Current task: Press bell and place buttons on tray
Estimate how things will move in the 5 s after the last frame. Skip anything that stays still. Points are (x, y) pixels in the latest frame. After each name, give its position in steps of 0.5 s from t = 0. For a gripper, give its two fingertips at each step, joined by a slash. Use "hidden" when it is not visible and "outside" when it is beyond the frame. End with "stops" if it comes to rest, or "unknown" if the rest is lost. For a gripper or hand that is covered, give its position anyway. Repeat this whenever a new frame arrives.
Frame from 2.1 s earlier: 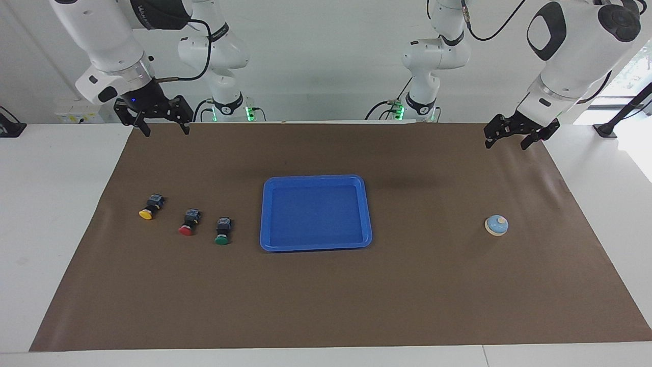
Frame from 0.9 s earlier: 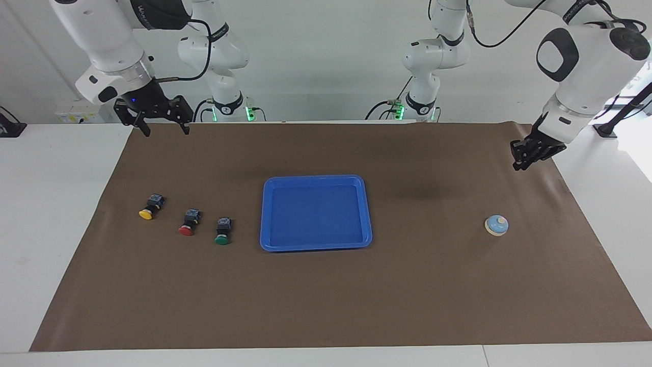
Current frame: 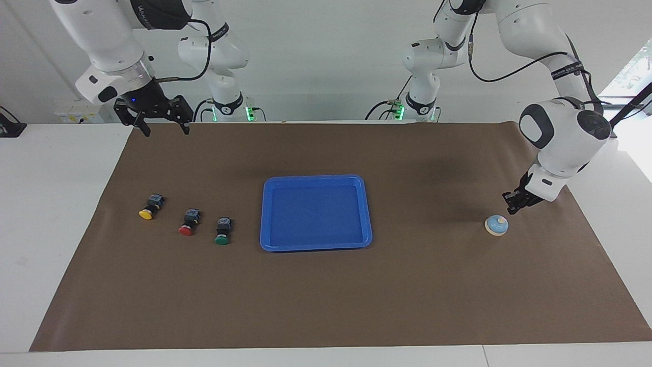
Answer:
green push button: (223, 231) (223, 231) (223, 231) (223, 231) (223, 231) (223, 231) (223, 231) (224, 231) (225, 231) (233, 225) (265, 216)
robot's left gripper: (515, 211)/(516, 211) (505, 220)/(505, 220) (503, 199)/(520, 197) (495, 152)/(525, 150) (488, 151)/(518, 149) (488, 149)/(518, 147) (489, 148)/(520, 146) (491, 144)/(522, 142) (495, 144)/(526, 142) (488, 144)/(519, 143) (484, 144)/(516, 143)
robot's right gripper: (149, 133)/(185, 131) (149, 133)/(185, 131) (149, 133)/(185, 131) (149, 132)/(186, 131) (153, 133)/(189, 131) (184, 173)/(217, 170) (210, 218)/(239, 213) (211, 231)/(239, 225) (220, 232)/(232, 229) (228, 221)/(241, 219) (279, 212)/(292, 212)

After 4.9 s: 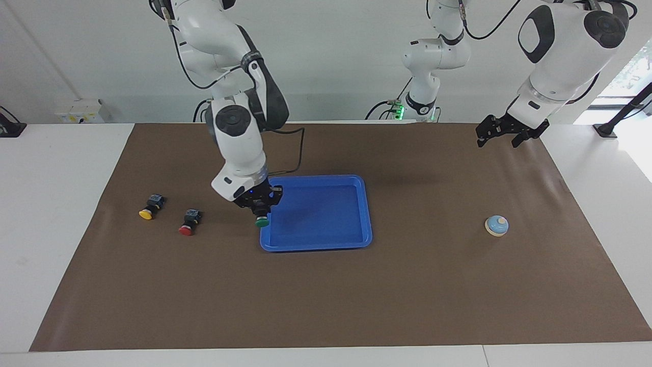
green push button: (261, 214) (283, 223) (288, 224) stops
red push button: (189, 222) (189, 222) (189, 222) (189, 222) (189, 222) (189, 222) (189, 222) (200, 220) (236, 217) (297, 218) (311, 218)
robot's right gripper: (274, 209)/(287, 209) (282, 222)/(294, 223) (272, 215)/(295, 219) (212, 205)/(243, 210) (165, 217)/(194, 219) (172, 216)/(200, 218) (184, 218)/(199, 219) (202, 214)/(215, 215) (277, 201)/(290, 203) (308, 211)/(320, 213) (306, 212)/(321, 216)

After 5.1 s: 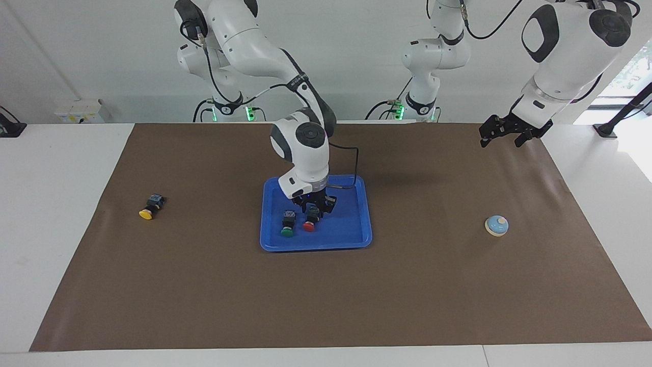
yellow push button: (152, 207) (152, 207) (152, 207) (152, 207) (152, 207) (152, 208) (155, 208) (189, 207) (297, 201) (331, 209) (335, 213)
robot's right gripper: (302, 210)/(322, 216) (238, 199)/(268, 208) (138, 201)/(170, 203) (124, 203)/(153, 205) (139, 205)/(166, 207) (146, 208)/(161, 208) (151, 209)/(164, 208) (226, 204)/(239, 204) (317, 200)/(329, 202) (331, 213)/(342, 214) (327, 212)/(346, 214)

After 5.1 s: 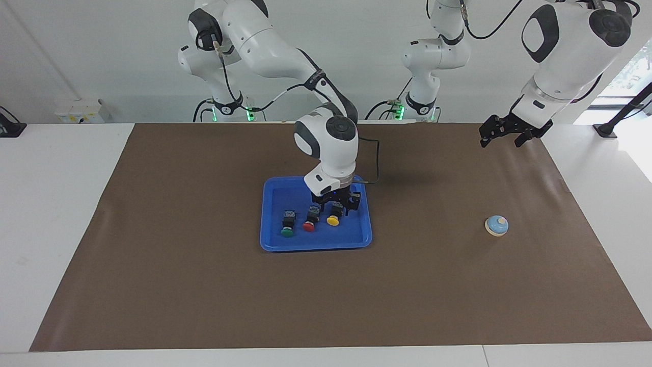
robot's left gripper: (486, 144)/(518, 143) (486, 144)/(518, 143) (486, 144)/(518, 143) (486, 144)/(518, 143) (486, 144)/(518, 143) (486, 144)/(518, 143) (486, 144)/(518, 143) (495, 146)/(521, 145) (516, 173)/(517, 173) (520, 209)/(521, 208) (513, 223)/(514, 223)
robot's right gripper: (324, 210)/(345, 214) (266, 197)/(296, 204) (186, 176)/(221, 175) (153, 130)/(190, 128) (158, 128)/(195, 128) stops

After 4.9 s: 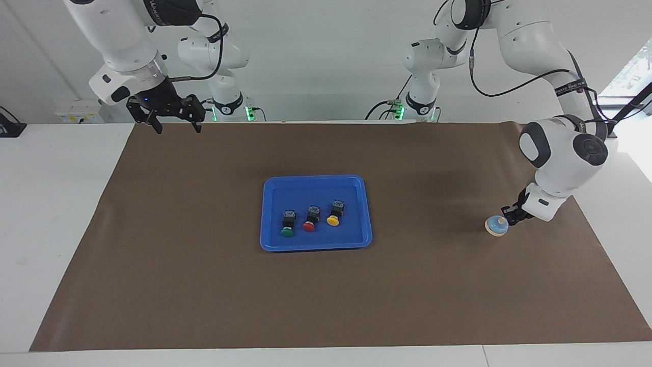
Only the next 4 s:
robot's left gripper: (515, 222)/(515, 222) (509, 227)/(509, 227) (504, 220)/(516, 218) (503, 190)/(533, 186) (504, 163)/(534, 160) (498, 151)/(530, 149) (499, 146)/(532, 144) stops
robot's right gripper: (161, 130)/(197, 129) (161, 130)/(197, 129) (161, 130)/(197, 129) (161, 130)/(197, 129) (161, 130)/(197, 129) (160, 130)/(196, 130) (147, 130)/(185, 131) stops

